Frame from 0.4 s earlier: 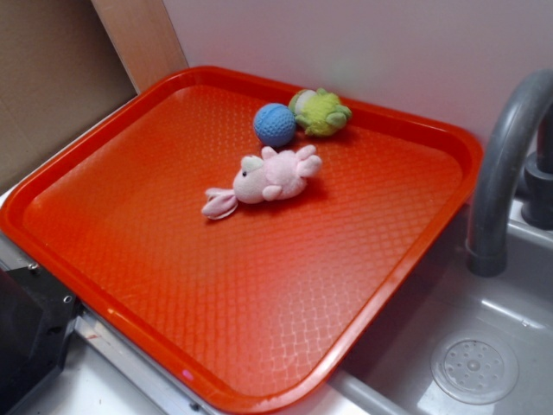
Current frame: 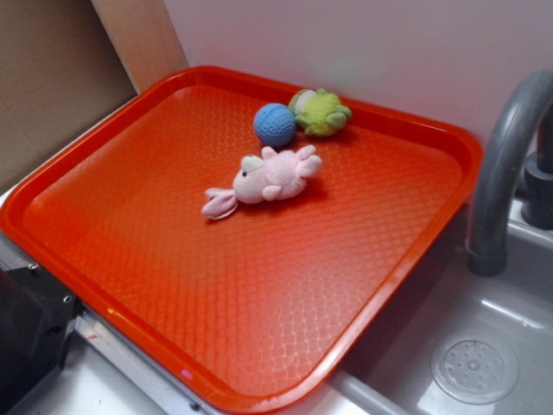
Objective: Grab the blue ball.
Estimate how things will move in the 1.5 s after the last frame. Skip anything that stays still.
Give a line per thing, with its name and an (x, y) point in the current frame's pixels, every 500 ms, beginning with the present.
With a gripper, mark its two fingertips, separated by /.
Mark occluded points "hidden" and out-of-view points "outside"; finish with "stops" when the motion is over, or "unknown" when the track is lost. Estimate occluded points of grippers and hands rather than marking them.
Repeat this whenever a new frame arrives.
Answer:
black robot gripper: outside (143, 74)/(214, 102) (220, 100)/(275, 130) (253, 123)/(297, 148)

